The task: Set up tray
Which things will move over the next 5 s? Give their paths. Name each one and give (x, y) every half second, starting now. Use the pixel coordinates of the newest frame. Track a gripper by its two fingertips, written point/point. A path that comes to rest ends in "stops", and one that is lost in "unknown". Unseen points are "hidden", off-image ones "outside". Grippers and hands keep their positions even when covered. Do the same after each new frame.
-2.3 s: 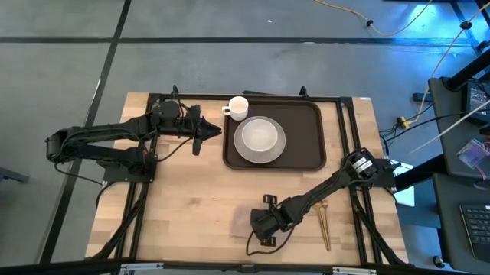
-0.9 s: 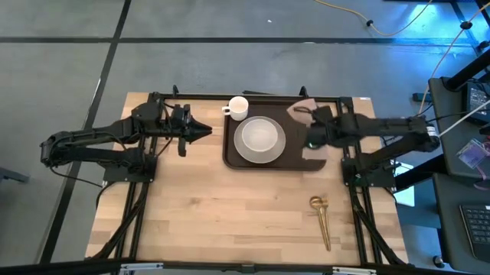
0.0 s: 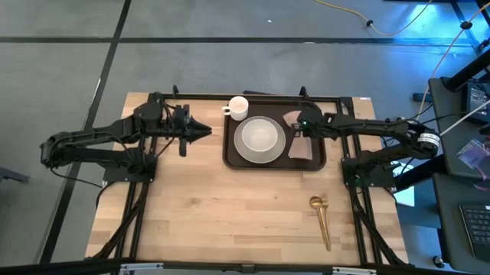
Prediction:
robot's left gripper: (212, 129)/(212, 132) (211, 127)/(211, 129) (211, 127)/(211, 129) (211, 126)/(211, 129) (210, 121)/(211, 123) (210, 120)/(211, 123) (210, 120)/(211, 122) (210, 118)/(210, 120) stops
robot's right gripper: (303, 130)/(303, 130) (300, 133)/(301, 133) (298, 134)/(302, 134) (292, 122)/(297, 118) (295, 136)/(298, 132) (296, 142)/(297, 140) (297, 147)/(297, 146) (296, 150)/(296, 150) (290, 138)/(290, 138) (299, 133)/(299, 133) (295, 132)/(295, 132)

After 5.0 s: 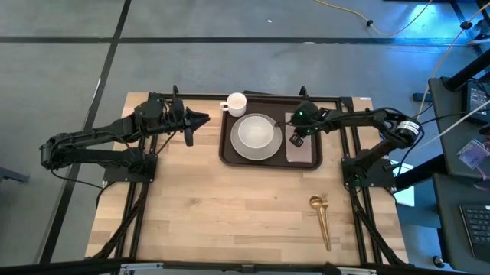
robot's right gripper: (295, 132)/(295, 132) (295, 128)/(295, 127) (296, 128)/(297, 127) (289, 129)/(291, 128) (273, 148)/(276, 146) (288, 192)/(299, 190) (312, 209)/(323, 206) (314, 205)/(321, 200) (315, 209)/(321, 204) (313, 209)/(318, 203) (311, 210)/(317, 205)

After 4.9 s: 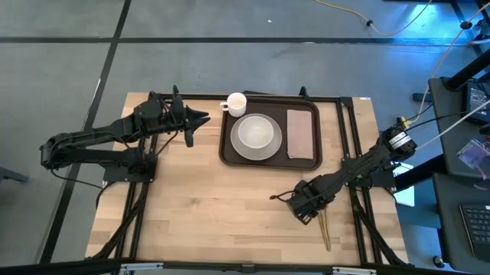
gold spoon: (321, 222) (321, 222) (321, 222) (321, 222) (322, 221) (326, 219) (329, 217) (300, 183) (296, 138) (295, 125) (292, 131)
robot's right gripper: (312, 211)/(317, 205) (308, 213)/(319, 203) (310, 212)/(321, 201) (313, 208)/(320, 200) (314, 204)/(318, 199) (317, 203)/(319, 201) (320, 201)/(321, 200) (296, 167)/(297, 167) (291, 114)/(292, 114) (287, 104)/(288, 103) (289, 112)/(289, 112)

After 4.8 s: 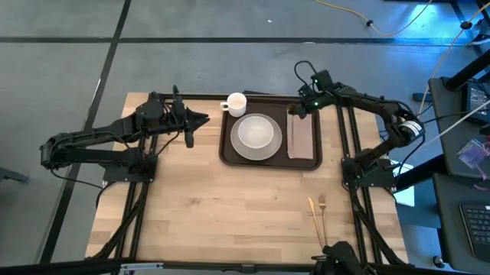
robot's right gripper: (288, 112)/(289, 112) (289, 114)/(289, 114) (289, 116)/(291, 115) (292, 114)/(294, 113) (292, 107)/(294, 105) (299, 132)/(300, 131) (299, 193)/(299, 193) (307, 221)/(317, 219) (320, 216)/(330, 216) (319, 214)/(327, 214) (323, 214)/(324, 214)

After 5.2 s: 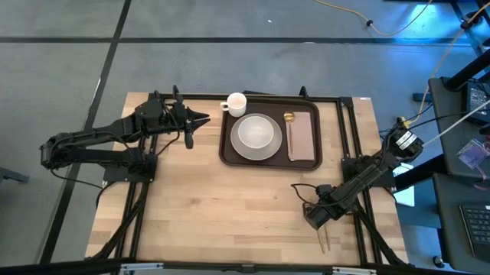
gold fork: (325, 222) (309, 209) (313, 144) (309, 137) (305, 131) stops
robot's right gripper: (323, 214)/(324, 214) (307, 203)/(307, 203) (311, 140)/(311, 140) (310, 120)/(310, 120) (303, 126)/(303, 126) (305, 124)/(305, 124) (305, 125)/(305, 125) (305, 128)/(305, 128) (303, 129)/(307, 129) (300, 118)/(306, 118) (294, 142)/(299, 141)

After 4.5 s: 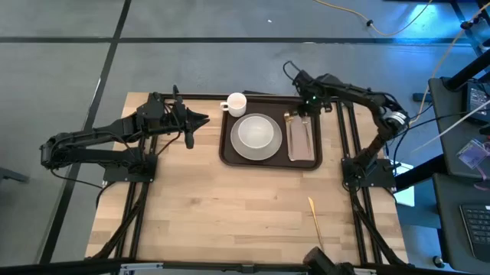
robot's right gripper: (300, 118)/(306, 118) (294, 142)/(299, 141) (308, 198)/(314, 196) (312, 221)/(318, 219) (310, 221)/(316, 219) (309, 219)/(320, 217) (310, 225)/(321, 224) (312, 225)/(319, 224) (314, 224)/(316, 224) (314, 222)/(315, 222) (312, 222)/(312, 222)

